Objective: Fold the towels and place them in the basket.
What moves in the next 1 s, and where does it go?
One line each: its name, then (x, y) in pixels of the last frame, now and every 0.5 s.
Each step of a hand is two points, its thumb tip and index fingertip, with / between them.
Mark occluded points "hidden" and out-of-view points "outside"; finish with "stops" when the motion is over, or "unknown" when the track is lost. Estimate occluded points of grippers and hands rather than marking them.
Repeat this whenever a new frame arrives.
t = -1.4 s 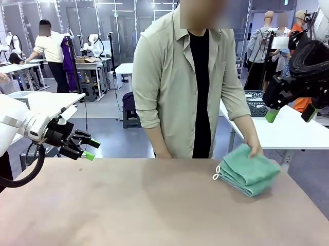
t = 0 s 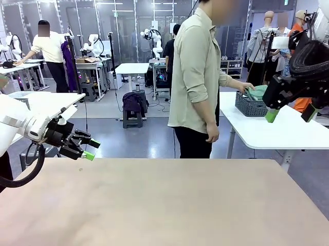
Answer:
folded green towels: (260, 96) (256, 101) (256, 102)
hand on the right: (254, 90)/(249, 94) (255, 95)/(250, 99) (246, 87)/(246, 85)

